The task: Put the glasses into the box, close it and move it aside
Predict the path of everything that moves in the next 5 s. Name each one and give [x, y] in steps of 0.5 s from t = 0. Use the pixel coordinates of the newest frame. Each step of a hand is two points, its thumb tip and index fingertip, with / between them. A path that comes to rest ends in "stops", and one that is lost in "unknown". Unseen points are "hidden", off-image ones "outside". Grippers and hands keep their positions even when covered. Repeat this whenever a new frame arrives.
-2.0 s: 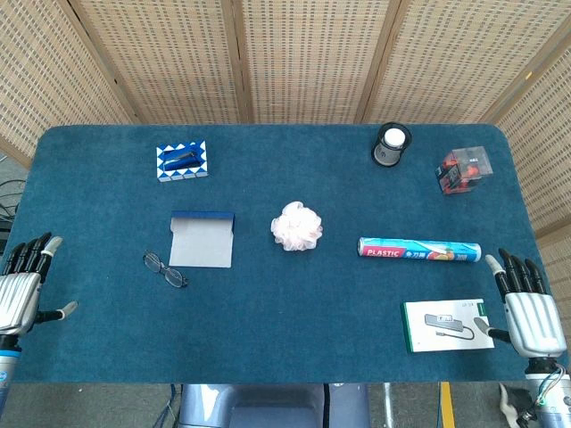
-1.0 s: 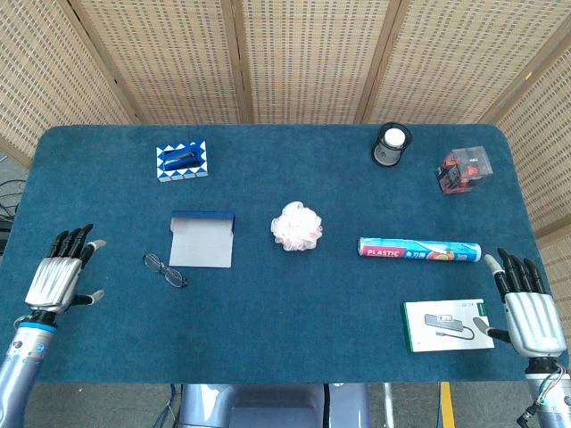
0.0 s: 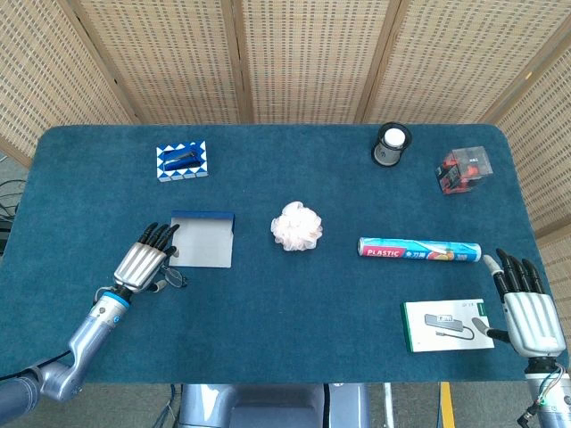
thin-framed eyeglasses: [165, 269] [167, 268] [168, 267] [165, 267] [167, 265] [177, 256] [198, 240] [204, 234] [205, 230] stops
left robot hand: [165, 282]/[174, 250] [166, 278]/[174, 254] [164, 275]/[170, 253] [162, 270]/[166, 255] [163, 266]/[167, 252] [173, 255]/[178, 241] [192, 241]/[198, 226] [198, 235]/[204, 220] [199, 232]/[204, 217] [198, 234]/[205, 215] [197, 239]/[208, 193]

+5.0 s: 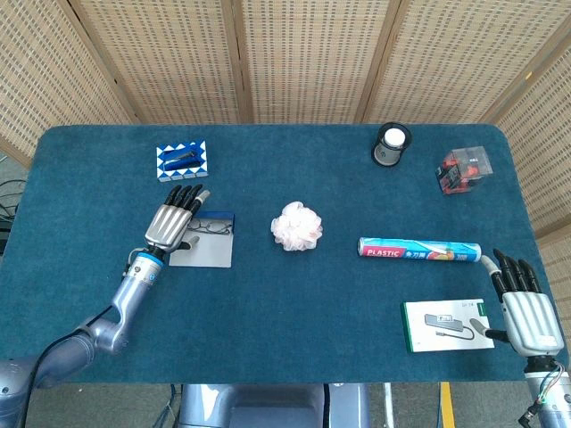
blue folding glasses case: [203, 239] [203, 239] [203, 239] [203, 239] [203, 239] [203, 239] [203, 239] [203, 238] [203, 235] [203, 229] [205, 223]
left robot hand: [197, 239]/[208, 193] [203, 241]/[218, 190] [213, 235]/[228, 185] [213, 230]/[227, 179] [207, 252]/[219, 211] [194, 268]/[202, 237] [195, 270]/[202, 241] [197, 269]/[203, 242] [196, 264]/[202, 242] [195, 254]/[201, 237] [195, 241]/[201, 226]

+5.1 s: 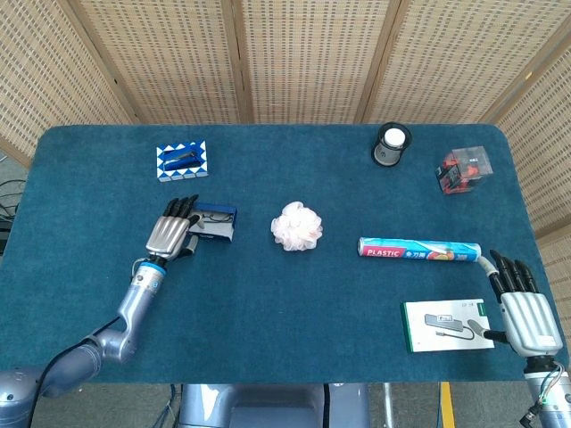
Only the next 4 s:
thin-framed eyeglasses: [210, 217] [207, 234] [190, 262] hidden hidden hidden hidden hidden hidden
blue folding glasses case: [205, 222] [205, 234] [191, 259] [178, 274] [182, 269] stops
left robot hand: [195, 238]/[201, 224] [191, 246]/[193, 232] [170, 265]/[174, 248] [163, 270]/[169, 257] [171, 267]/[178, 252] [173, 266]/[184, 230] [172, 279]/[193, 231] [173, 287]/[198, 240] [175, 286]/[200, 237]

